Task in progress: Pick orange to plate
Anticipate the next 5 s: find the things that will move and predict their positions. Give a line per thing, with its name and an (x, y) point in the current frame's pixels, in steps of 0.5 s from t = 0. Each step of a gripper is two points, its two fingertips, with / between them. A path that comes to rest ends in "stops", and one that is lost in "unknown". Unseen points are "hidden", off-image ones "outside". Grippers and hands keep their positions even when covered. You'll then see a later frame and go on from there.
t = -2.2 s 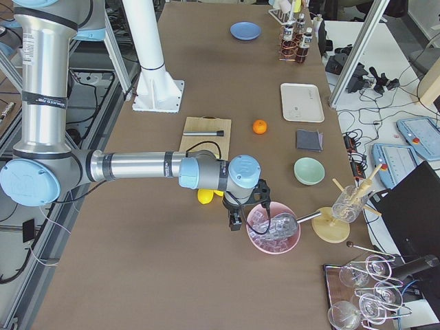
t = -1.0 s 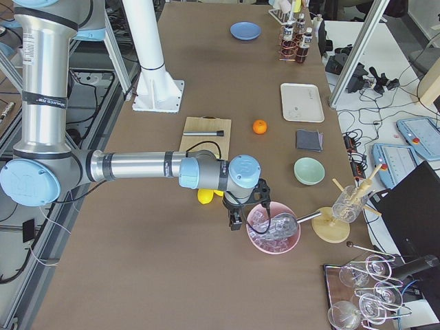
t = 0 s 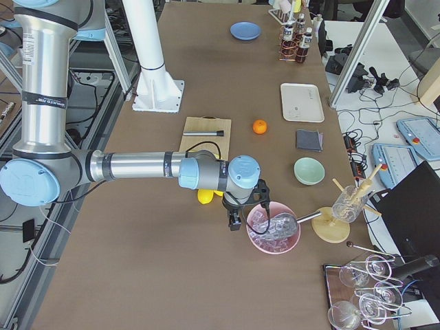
robot's left gripper: outside/(239, 2) outside/(239, 2) outside/(238, 3) outside/(238, 3) outside/(238, 3) (244, 4)/(242, 9) (247, 10)/(245, 16) (247, 17)/(245, 23) (246, 22)/(245, 26) (246, 25)/(246, 25) (250, 26)/(250, 26)
robot's right gripper: (227, 201)/(231, 224) (227, 201)/(231, 224) (227, 201)/(231, 224) (228, 200)/(232, 223) (228, 199)/(233, 222) (228, 198)/(233, 221) (227, 197)/(232, 219) (225, 196)/(230, 218) (225, 196)/(229, 219) (229, 191)/(234, 213) (244, 167)/(250, 187)

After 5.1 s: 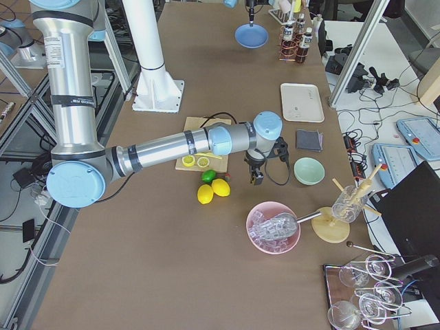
blue plate: (252, 36) (244, 54) (237, 73) (230, 87) (226, 93) stops
orange: (260, 126) (260, 126) (260, 126) (260, 126) (260, 126) (260, 126) (258, 120) (255, 111) (253, 102) (243, 100) (233, 98)
robot's left gripper: (250, 27)/(250, 27) (244, 41)/(244, 41) (234, 65)/(234, 65) (224, 81)/(224, 81) (222, 84)/(222, 84) (221, 84)/(222, 84) (221, 82)/(222, 84) (224, 75)/(227, 80) (238, 61)/(241, 65) (248, 43)/(250, 47) (248, 39)/(249, 44)
robot's right gripper: (246, 162)/(252, 182) (254, 130)/(259, 148) (254, 119)/(258, 134) (255, 115)/(259, 130) (257, 116)/(261, 129) (257, 118)/(261, 130) (259, 119)/(262, 129) (261, 114)/(264, 124) (250, 95)/(252, 104) (227, 86)/(227, 94) (223, 88)/(223, 96)

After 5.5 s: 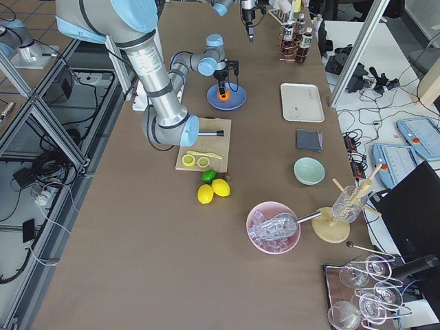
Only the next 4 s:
robot's left gripper: (247, 39)/(249, 43) (247, 39)/(249, 43) (247, 35)/(248, 39) (251, 14)/(250, 19) outside/(248, 4) stops
robot's right gripper: (224, 90)/(224, 98) (224, 87)/(224, 98) (238, 88)/(238, 100) (257, 128)/(262, 143) (247, 185)/(255, 206) (236, 207)/(243, 231) (234, 211)/(240, 234) stops

